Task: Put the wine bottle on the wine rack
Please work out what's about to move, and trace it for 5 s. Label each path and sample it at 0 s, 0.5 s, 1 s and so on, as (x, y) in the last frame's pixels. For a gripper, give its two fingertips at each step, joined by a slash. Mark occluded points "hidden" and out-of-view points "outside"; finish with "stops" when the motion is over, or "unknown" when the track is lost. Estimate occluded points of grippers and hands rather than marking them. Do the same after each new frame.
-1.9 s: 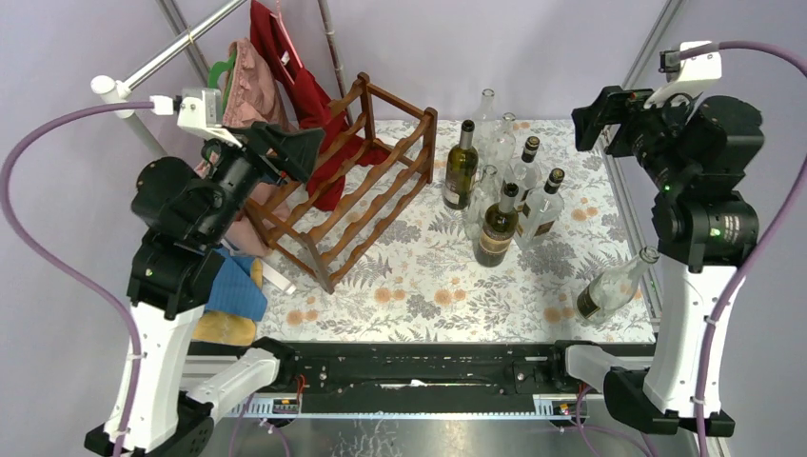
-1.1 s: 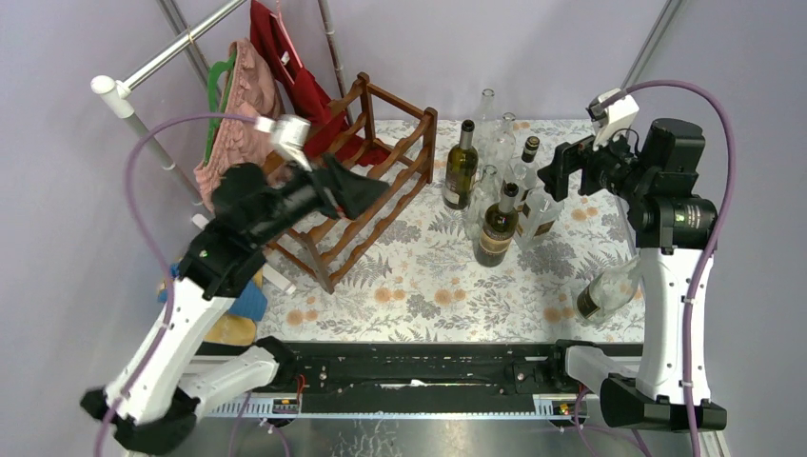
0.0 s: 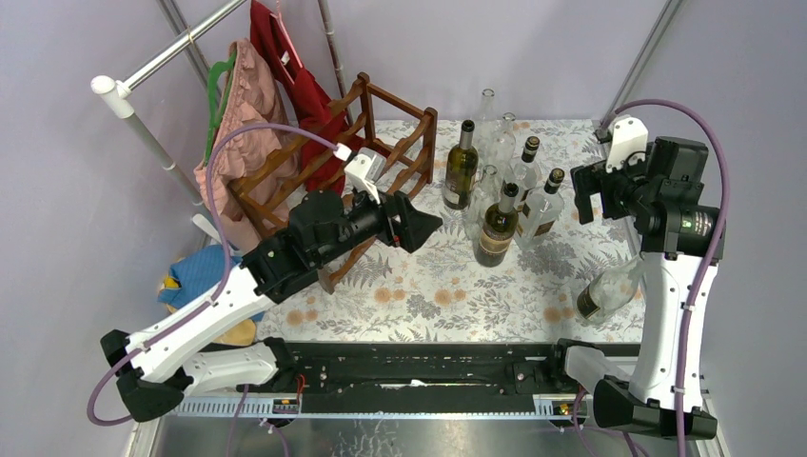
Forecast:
dark green wine bottle with brown label: (497, 230) (497, 230) (497, 230) (497, 230) (497, 230) (497, 230) (497, 230) (497, 230) (495, 235) (467, 256) (443, 271)
robot's left gripper: (412, 204)/(443, 220) (405, 201)/(436, 217) (410, 191)/(442, 208) (407, 193)/(439, 209) (406, 194)/(438, 210) (408, 197)/(439, 213) (402, 198)/(434, 211) (401, 198)/(434, 211) (402, 200)/(435, 214) (428, 215)/(454, 241) (439, 237)/(457, 273)
robot's right gripper: (577, 200)/(623, 185) (612, 208)/(661, 195) (615, 241)/(663, 227) (612, 265)/(653, 254) (613, 265)/(659, 252) (568, 209)/(602, 187) (505, 199)/(528, 177) (493, 202)/(513, 189) (499, 198)/(508, 192) (489, 240)/(497, 237) (481, 245)/(489, 247)

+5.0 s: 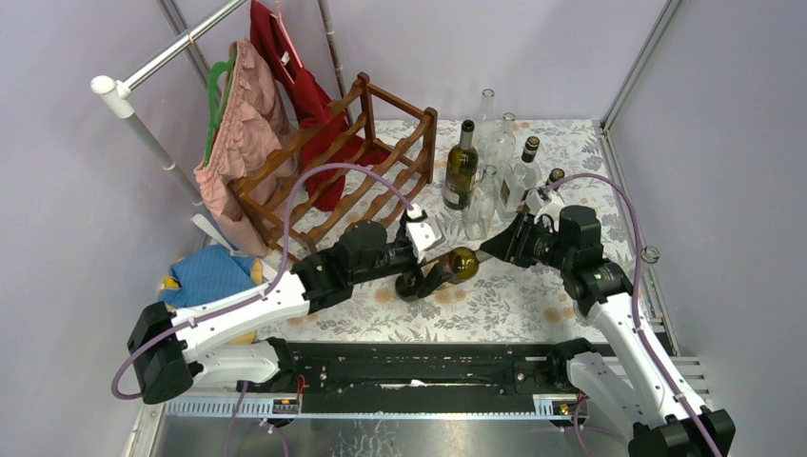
robot's left gripper: (438, 238)/(455, 275) (426, 255)/(437, 292) (439, 256)/(448, 286) (441, 263)/(445, 293) (434, 271)/(432, 301) (438, 268)/(434, 298) stops
robot's right gripper: (482, 245)/(489, 247) (482, 245)/(490, 247) (481, 247)/(488, 249) (475, 254)/(499, 248) (487, 284)/(502, 258) (486, 294)/(497, 272) (480, 298)/(488, 281) (477, 292)/(483, 284) (476, 291)/(481, 285) (472, 287)/(477, 282) (467, 291)/(475, 281)

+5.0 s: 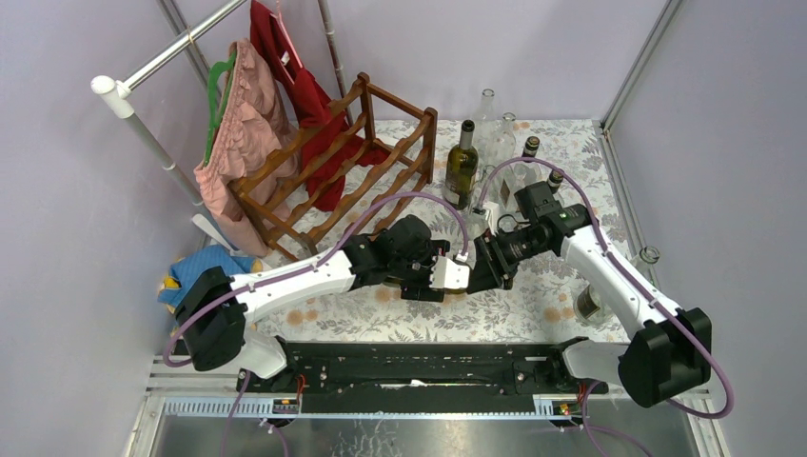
dark green wine bottle with brown label: (434, 275) (434, 275) (434, 275) (428, 273) (419, 271) (401, 276) (387, 281) (378, 278) (368, 273) (354, 262) (339, 251)
robot's left gripper: (437, 262)/(433, 293) (437, 263)/(432, 294) (435, 259)/(433, 295) (439, 238)/(446, 280) (404, 142)/(438, 185) (390, 140)/(425, 174) (382, 142)/(417, 176) (380, 141)/(415, 176) (384, 143)/(420, 177) (390, 145)/(425, 177) (387, 141)/(424, 171)
robot's right gripper: (467, 290)/(475, 281) (470, 290)/(474, 285) (468, 288)/(472, 284) (463, 283)/(467, 280) (453, 290)/(458, 286) (434, 296)/(439, 290) (418, 301)/(423, 294) (410, 301)/(415, 294) (398, 297)/(404, 290) (382, 287)/(387, 280) (365, 275)/(370, 268)

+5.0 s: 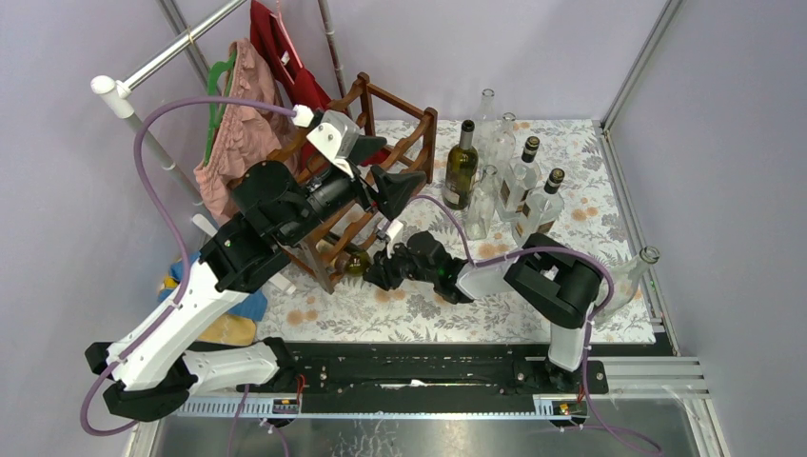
dark green wine bottle with brown label: (338, 250) (327, 245) (318, 240) (315, 238) (312, 236) (310, 235) (307, 234) stops
robot's left gripper: (387, 140)/(424, 171) (387, 137)/(425, 166) (385, 136)/(423, 164) (383, 134)/(421, 161) (386, 131)/(423, 159) (388, 128)/(424, 156) (386, 128)/(422, 156) (386, 129)/(421, 157) (387, 130)/(421, 157) (386, 140)/(419, 164) (397, 134)/(429, 153)
robot's right gripper: (364, 275)/(370, 268) (355, 270)/(361, 263) (346, 263)/(353, 256) (341, 263)/(348, 256) (339, 263)/(346, 256) (337, 266)/(344, 259) (333, 264)/(340, 257) (320, 258)/(335, 242) (329, 263)/(346, 241) (349, 294)/(361, 259) (414, 304)/(401, 261)

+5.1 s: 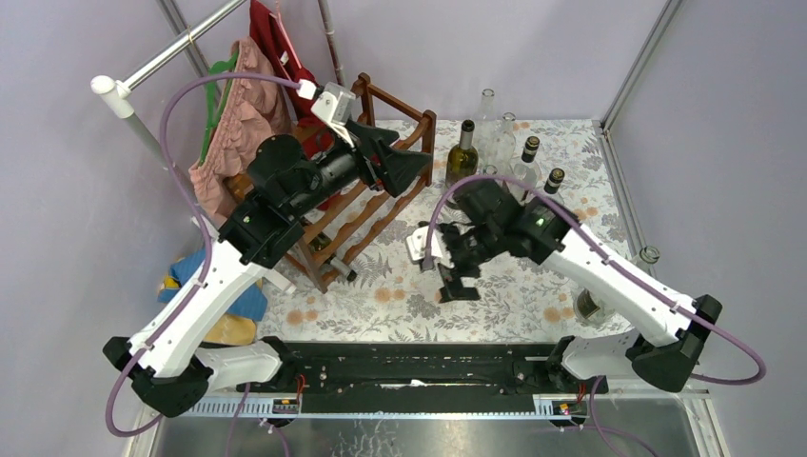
clear glass bottle: (479, 207) (479, 207) (479, 207) (479, 207) (479, 207) (479, 207) (480, 208) (470, 225) (451, 245) (423, 255) (401, 249)
robot's left gripper: (398, 133)/(429, 153) (394, 138)/(418, 155) (437, 164)/(465, 166) (459, 174)/(492, 180) (470, 162)/(502, 171) (470, 165)/(499, 175) (477, 171)/(494, 178) (477, 208)/(486, 218) (459, 265)/(459, 278) (446, 261)/(446, 273) (431, 260)/(430, 272)
robot's right gripper: (440, 300)/(426, 258) (500, 271)/(503, 226) (516, 191)/(541, 169) (533, 167)/(563, 152) (533, 166)/(563, 155) (534, 165)/(563, 154) (533, 168)/(562, 158) (533, 170)/(562, 159) (531, 174)/(559, 164) stops

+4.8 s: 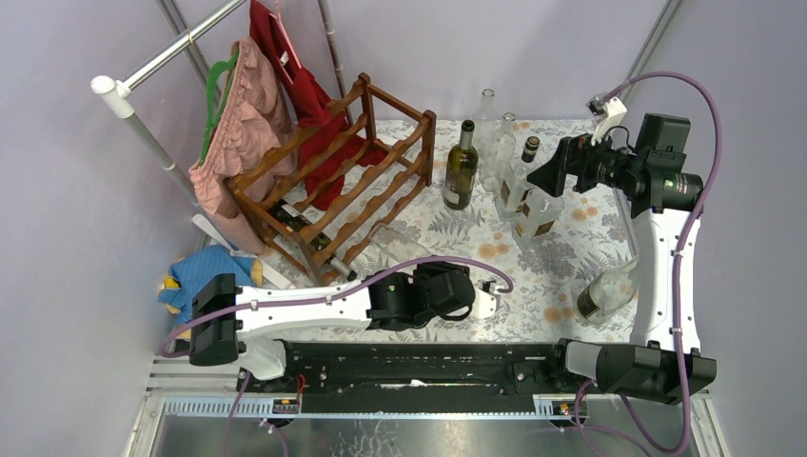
clear glass bottle: (409, 252) (386, 244) (367, 234) (355, 226) (346, 221) stops
robot's left gripper: (435, 259)/(435, 272) (424, 257)/(424, 269) (410, 251)/(410, 263) (403, 250)/(403, 260) (392, 242)/(396, 267) (406, 229)/(422, 260) (407, 229)/(432, 260) (372, 154)/(410, 177) (364, 132)/(403, 154) (355, 112)/(397, 126) (347, 110)/(391, 122)
robot's right gripper: (529, 176)/(557, 166) (529, 174)/(556, 163) (529, 175)/(556, 164) (529, 176)/(556, 165) (528, 177)/(555, 167) (528, 178)/(556, 167) (526, 186)/(551, 166) (482, 239)/(490, 199) (415, 269)/(425, 238) (383, 252)/(401, 233) (380, 252)/(392, 238)

